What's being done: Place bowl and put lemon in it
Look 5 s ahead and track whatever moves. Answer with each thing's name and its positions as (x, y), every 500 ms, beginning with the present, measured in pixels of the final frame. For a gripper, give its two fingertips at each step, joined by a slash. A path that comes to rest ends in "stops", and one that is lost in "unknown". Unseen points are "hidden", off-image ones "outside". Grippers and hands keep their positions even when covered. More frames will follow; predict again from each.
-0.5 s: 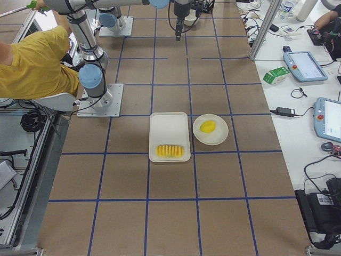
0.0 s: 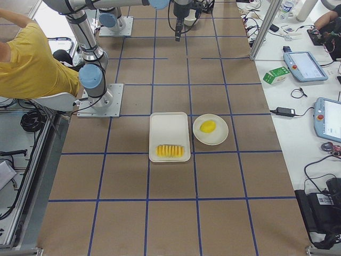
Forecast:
yellow lemon: (208, 126) (208, 126) (208, 126) (208, 126) (208, 126) (208, 126) (207, 127) (206, 125) (202, 111) (199, 87) (195, 67)
small white bowl: (190, 19) hidden hidden hidden hidden (190, 19) (190, 17) (190, 17) (190, 27) hidden hidden
right gripper: (177, 42)/(178, 37) (182, 53)/(182, 48) (186, 64)/(186, 60) (190, 76)/(191, 71) (203, 101)/(203, 96) (216, 126)/(215, 119) (213, 129)/(212, 122) (210, 130)/(209, 123) (207, 116)/(206, 109) (203, 92)/(202, 86) (199, 72)/(199, 66)
left gripper: outside outside outside outside outside (190, 16)/(190, 13) (190, 15)/(190, 12) (190, 15)/(190, 13) (190, 25)/(190, 22) outside outside

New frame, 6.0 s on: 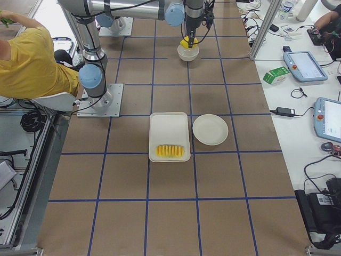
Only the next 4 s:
yellow lemon: (189, 43) (190, 44) (190, 45) (188, 47) (188, 50) (189, 52) stops
right gripper: (190, 47)/(190, 42) (191, 48)/(191, 43) (191, 49)/(191, 44) (190, 52)/(190, 47) (190, 53)/(190, 48) (191, 54)/(191, 49) (188, 54)/(188, 49) (182, 54)/(183, 50) (177, 55)/(177, 50)

